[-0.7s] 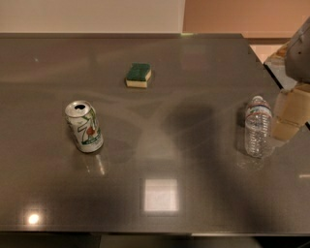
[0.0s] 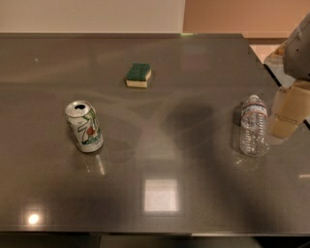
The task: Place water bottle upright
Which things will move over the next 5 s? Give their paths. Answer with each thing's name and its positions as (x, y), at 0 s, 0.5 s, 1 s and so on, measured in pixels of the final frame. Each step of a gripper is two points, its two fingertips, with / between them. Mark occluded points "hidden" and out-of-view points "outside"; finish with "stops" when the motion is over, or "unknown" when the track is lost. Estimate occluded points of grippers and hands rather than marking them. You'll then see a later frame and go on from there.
clear plastic water bottle: (254, 127) (258, 128) (257, 128) (256, 128) (259, 128) (256, 128) (257, 128) (258, 128) (260, 128) (260, 123) (256, 108)
robot gripper: (270, 143)/(265, 63) (257, 129)/(266, 61) (247, 118)/(271, 62) (239, 111)/(281, 69) (231, 108)/(294, 81) (225, 108)/(297, 94) (224, 110)/(299, 104) (227, 115)/(295, 112) (237, 118)/(281, 117) (244, 117)/(271, 115) (239, 104)/(261, 98)

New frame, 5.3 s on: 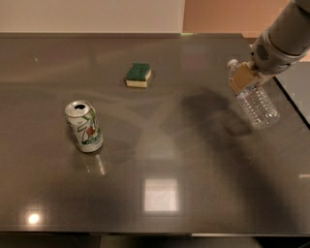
clear plastic water bottle: (253, 96) (236, 78) (223, 69) (218, 66) (223, 69) (228, 72) (227, 75) (221, 77) (217, 80) (215, 83) (214, 85)
robot gripper: (235, 94)/(252, 85) (220, 77)/(231, 64) (209, 69)/(219, 54) (205, 66)/(216, 50) (212, 69)/(223, 53) (218, 74)/(230, 57) (217, 77)/(230, 59) (212, 80)/(224, 62) (208, 83)/(220, 64) (207, 86)/(219, 67) (206, 87)/(218, 69)

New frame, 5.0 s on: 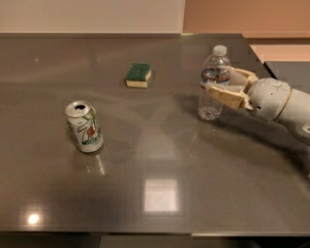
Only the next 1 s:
clear plastic water bottle: (214, 85) (216, 87) (223, 91)
robot gripper: (206, 87)/(218, 69) (205, 94)/(222, 69) (204, 113)/(232, 63)

